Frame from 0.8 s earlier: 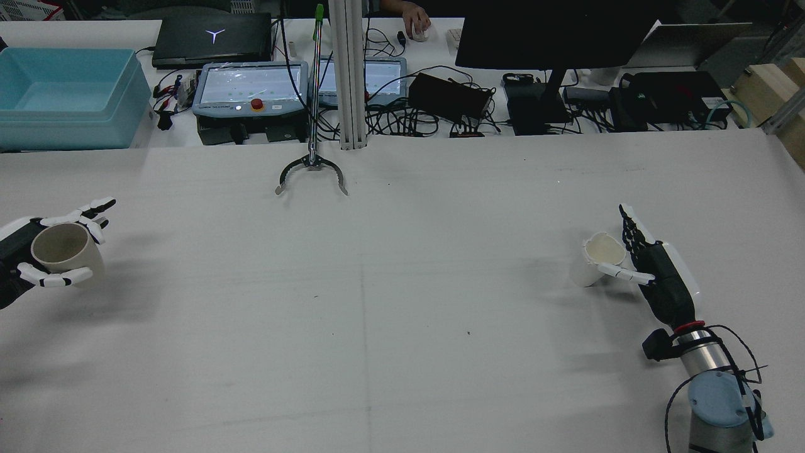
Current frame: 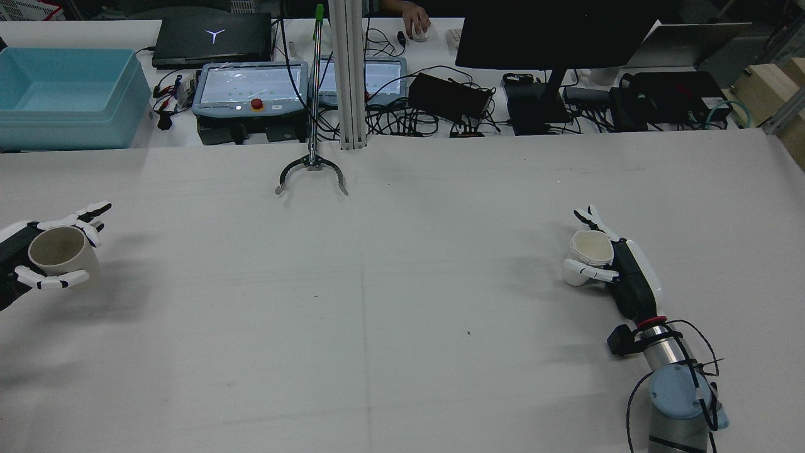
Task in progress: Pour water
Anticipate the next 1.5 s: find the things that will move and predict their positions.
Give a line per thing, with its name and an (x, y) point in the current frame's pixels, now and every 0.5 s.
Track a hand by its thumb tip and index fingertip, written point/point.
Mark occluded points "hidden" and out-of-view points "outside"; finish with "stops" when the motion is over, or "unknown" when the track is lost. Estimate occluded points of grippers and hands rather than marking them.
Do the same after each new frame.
beige paper cup: (64, 257) (59, 256) (103, 243) (235, 231)
white paper cup: (587, 257) (587, 257) (595, 250) (608, 233)
left robot hand: (87, 274)/(111, 205) (82, 275)/(106, 205) (125, 263)/(152, 194) (253, 257)/(286, 186)
right robot hand: (566, 262)/(574, 210) (558, 263)/(567, 216) (566, 254)/(572, 208) (577, 234)/(583, 190)

